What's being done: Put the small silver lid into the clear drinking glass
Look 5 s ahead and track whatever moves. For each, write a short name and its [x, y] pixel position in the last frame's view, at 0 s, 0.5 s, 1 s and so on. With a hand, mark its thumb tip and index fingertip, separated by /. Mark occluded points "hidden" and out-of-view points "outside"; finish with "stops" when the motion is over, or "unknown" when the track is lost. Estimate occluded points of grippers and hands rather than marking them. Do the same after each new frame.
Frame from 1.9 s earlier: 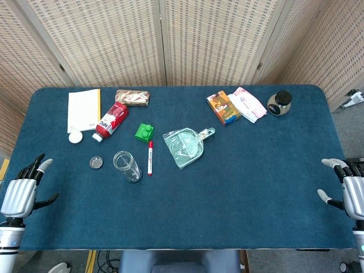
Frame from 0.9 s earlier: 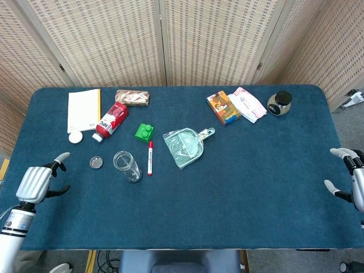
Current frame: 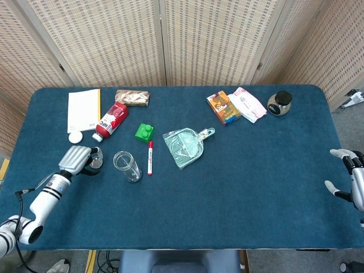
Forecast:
small silver lid: [96, 163] [96, 163] [96, 163] [96, 163] [96, 163] [97, 163] [97, 160] [94, 152] [94, 141] [103, 139] [114, 149]
left robot hand: [99, 172]/[101, 158] [94, 169]/[100, 155] [94, 169]/[99, 158] [93, 168]/[98, 159] [94, 168]/[98, 160] [95, 167]/[97, 160] [96, 163]/[96, 157] [93, 154]/[92, 149] [93, 143]/[92, 138] [102, 140]/[102, 135] [114, 150]/[114, 146]
right robot hand: [325, 181]/[330, 151] [326, 182]/[331, 152] [327, 183]/[332, 153] [329, 184]/[335, 154] [330, 185]/[336, 155] stops

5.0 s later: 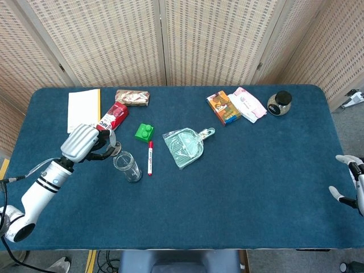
small silver lid: [114, 148] [119, 157] [121, 159] stops
left robot hand: [114, 149]/[113, 145] [121, 158]/[121, 154] [122, 160]/[122, 156] [120, 159]/[119, 155] [120, 159]/[119, 155] [119, 159]/[120, 155] [117, 157]/[122, 145] [113, 150]/[121, 147] [115, 151]/[125, 154] [114, 152]/[125, 154] [111, 154]/[122, 154]

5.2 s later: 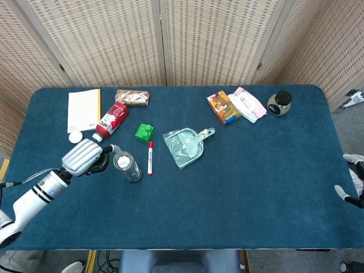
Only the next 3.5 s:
left robot hand: [107, 155]/[121, 154] [109, 159]/[122, 155] [110, 161]/[123, 156] [111, 162]/[122, 157] [109, 158]/[121, 155] [103, 151]/[116, 146] [86, 142]/[96, 133] [78, 149]/[80, 137]
right robot hand: [336, 186]/[344, 156] [342, 181]/[353, 150] [348, 177]/[359, 147] [352, 177]/[363, 145] [353, 178]/[363, 146] [352, 179]/[363, 147] [346, 180]/[356, 149] [335, 183]/[341, 152]

